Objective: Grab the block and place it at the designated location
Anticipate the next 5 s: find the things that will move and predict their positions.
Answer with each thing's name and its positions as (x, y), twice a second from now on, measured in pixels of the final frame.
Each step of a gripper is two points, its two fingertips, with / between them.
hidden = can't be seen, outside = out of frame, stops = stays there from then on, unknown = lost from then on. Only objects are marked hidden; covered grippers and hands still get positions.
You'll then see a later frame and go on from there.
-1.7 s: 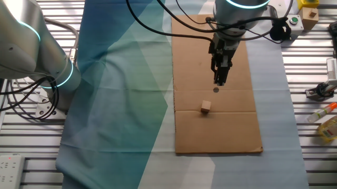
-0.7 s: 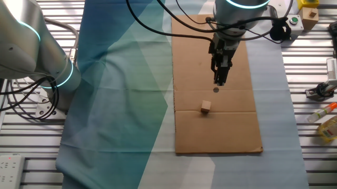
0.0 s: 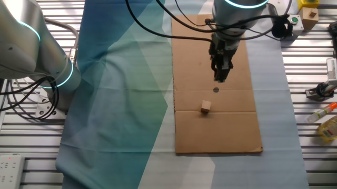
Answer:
gripper: (213, 57)/(217, 80) (213, 66)/(217, 74) (214, 69)/(215, 71) (215, 70)/(215, 70) (215, 72)/(215, 72) (216, 75)/(216, 75) (217, 77)/(217, 77) (217, 79)/(217, 79) (219, 79)/(221, 83) (218, 80)/(222, 85) (217, 84)/(222, 88)

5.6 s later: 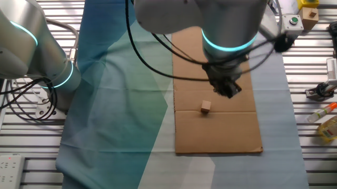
gripper: (219, 91)/(219, 91) (219, 95)/(222, 99) (219, 95)/(224, 99) (215, 96)/(227, 100) (214, 100)/(226, 103) (212, 100)/(224, 103) (206, 99)/(217, 102) stops

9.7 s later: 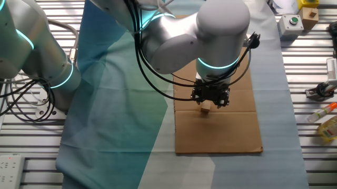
small wooden block: (206, 107) (206, 107) (208, 107) (208, 106) (208, 103) (210, 96) (211, 90) (213, 87) (215, 87) stops
gripper: (201, 104)/(217, 106) (201, 104)/(217, 107) (205, 105)/(213, 106) (205, 105)/(213, 106) (206, 102)/(213, 104) (208, 94)/(215, 97) (210, 86)/(216, 90) (211, 85)/(218, 88) (214, 85)/(221, 88) stops

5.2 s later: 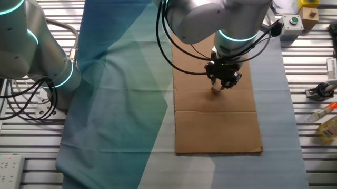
gripper: (215, 85)/(222, 88) (216, 85)/(222, 88) (216, 86)/(222, 89) (216, 86)/(222, 89) (215, 86)/(222, 89) (214, 85)/(224, 90) (212, 80)/(225, 86) (211, 75)/(224, 83) (210, 65)/(216, 71) (214, 59)/(214, 59) (215, 56)/(215, 56)

